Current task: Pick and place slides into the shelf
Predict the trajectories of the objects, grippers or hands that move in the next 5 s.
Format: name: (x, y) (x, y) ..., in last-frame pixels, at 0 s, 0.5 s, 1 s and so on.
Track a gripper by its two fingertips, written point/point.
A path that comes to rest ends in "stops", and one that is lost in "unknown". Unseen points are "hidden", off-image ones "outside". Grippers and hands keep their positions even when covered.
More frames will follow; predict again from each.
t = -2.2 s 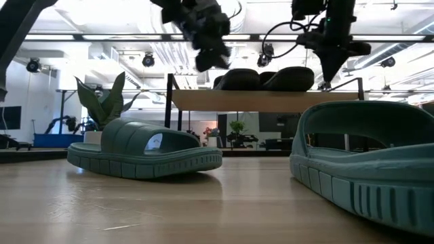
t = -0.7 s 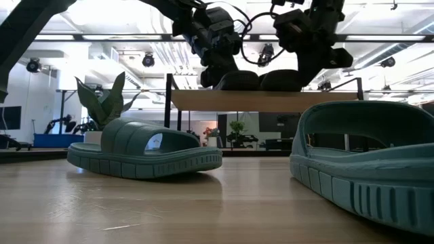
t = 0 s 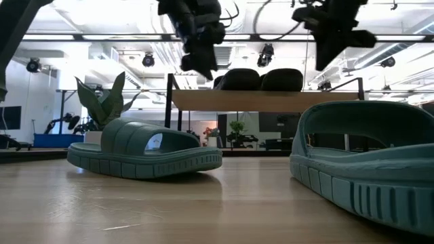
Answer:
robot's left gripper: (212, 79)/(216, 72) (201, 86)/(206, 81) (205, 96)/(211, 91) (208, 99)/(214, 94) (210, 99)/(216, 93) (211, 83)/(216, 76) (232, 72)/(236, 64) (228, 85)/(233, 78) (226, 85)/(231, 77) (226, 79)/(231, 70) (227, 78)/(231, 70)
robot's right gripper: (318, 79)/(318, 79) (309, 94)/(309, 94) (295, 103)/(295, 103) (293, 102)/(293, 102) (299, 98)/(299, 98) (306, 96)/(306, 96) (284, 85)/(284, 85) (280, 94)/(280, 94) (280, 93)/(280, 93) (278, 88)/(278, 88) (296, 74)/(296, 74)

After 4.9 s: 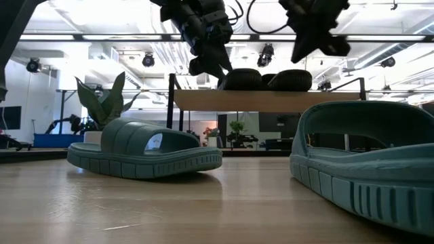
robot's left gripper: (226, 79)/(231, 70) (225, 81)/(230, 73) (225, 81)/(229, 73) (225, 81)/(229, 73) (231, 76)/(235, 68) (241, 59)/(244, 47) (238, 48)/(242, 35) (216, 39)/(221, 25) (175, 47)/(176, 31) (139, 61)/(138, 42) (135, 70)/(133, 52)
robot's right gripper: (292, 71)/(292, 71) (305, 87)/(305, 87) (295, 87)/(295, 87) (287, 87)/(287, 87) (290, 76)/(290, 76) (296, 70)/(296, 70) (300, 66)/(300, 66) (307, 67)/(307, 67) (314, 65)/(314, 65) (348, 92)/(349, 93) (378, 91)/(391, 109)

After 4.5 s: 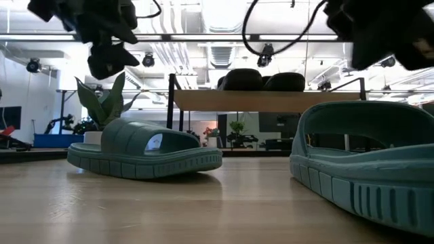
green slide sandal: (373, 165) (373, 165) (373, 165) (373, 165) (373, 165) (367, 133) (361, 112) (352, 136) (345, 151) stops
robot's left gripper: (139, 61)/(138, 42) (135, 70)/(133, 52) (134, 72)/(131, 54) (136, 71)/(132, 53) (133, 78)/(130, 60) (132, 80)/(129, 63) (134, 77)/(131, 59) (134, 76)/(132, 58) (134, 76)/(132, 58) (133, 76)/(131, 57) (122, 84)/(121, 63)
robot's right gripper: (348, 92)/(349, 93) (378, 91)/(391, 109) (394, 114)/(387, 108) (384, 107)/(374, 100) (359, 139)/(346, 124) (350, 164)/(345, 150) (310, 126)/(310, 126) (316, 140)/(316, 138) (321, 146)/(322, 136) (312, 121)/(317, 110) (296, 24)/(317, 33)

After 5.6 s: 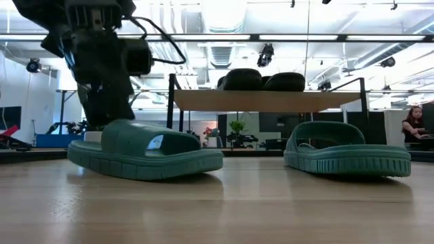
green slide sandal: (145, 152) (163, 155) (180, 155) (180, 155) (181, 154) (187, 154) (193, 154) (197, 154) (198, 154) (198, 153) (213, 152)
robot's left gripper: (132, 118)/(132, 97) (160, 119)/(161, 95) (173, 105)/(172, 74) (125, 117)/(120, 104) (121, 149)/(120, 147) (141, 147)/(139, 140) (188, 146)/(187, 137) (214, 106)/(213, 96) (125, 145)/(119, 144) (142, 156)/(136, 154) (154, 153)/(151, 152)
robot's right gripper: (300, 6)/(321, 17) (300, 8)/(321, 19) (301, 7)/(322, 18) (305, 9)/(326, 20) (304, 11)/(325, 22) (304, 11)/(325, 22) (305, 12)/(326, 23) (306, 10)/(326, 22) (306, 12)/(326, 23) (305, 17)/(326, 28) (305, 20)/(326, 30)

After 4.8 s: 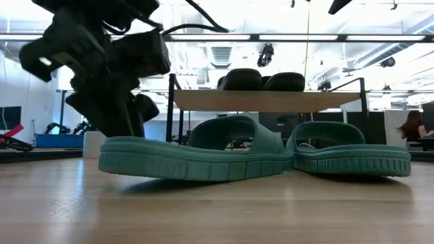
green slide sandal: (198, 153) (234, 151) (255, 150) (260, 150) stops
robot's left gripper: (142, 155)/(135, 152) (183, 159)/(182, 159) (217, 149)/(217, 149) (229, 127)/(229, 127) (154, 125)/(153, 124) (124, 79)/(123, 78) (75, 60)/(75, 59) (37, 61)/(36, 59) (15, 72)/(13, 70) (6, 77)/(5, 76) (1, 79)/outside
robot's right gripper: (305, 18)/(326, 29) (305, 19)/(325, 31) (303, 19)/(324, 30) (303, 18)/(324, 30) (317, 18)/(342, 37) (340, 29)/(368, 58) (368, 23)/(391, 54) (277, 148)/(280, 150) (219, 167)/(219, 167) (236, 172)/(237, 172) (251, 167)/(252, 167)

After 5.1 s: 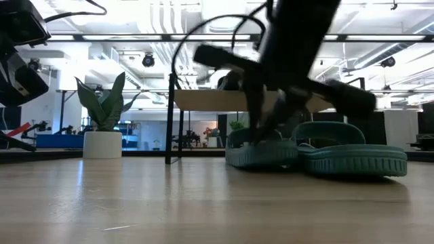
green slide sandal: (261, 148) (261, 148) (261, 148) (261, 148) (261, 148) (261, 148) (260, 148) (260, 148) (256, 148) (252, 148) (249, 148)
green slide sandal: (345, 151) (345, 151) (345, 151) (343, 150) (327, 149) (315, 148) stops
robot's right gripper: (243, 157)/(243, 157) (292, 147)/(293, 148) (334, 165)/(335, 165) (373, 198)/(374, 199) (352, 176)/(353, 176) (331, 172)/(332, 172) (316, 189)/(316, 189) (282, 187)/(283, 187) (286, 171)/(287, 171) (288, 168)/(289, 168) (364, 165)/(365, 165)

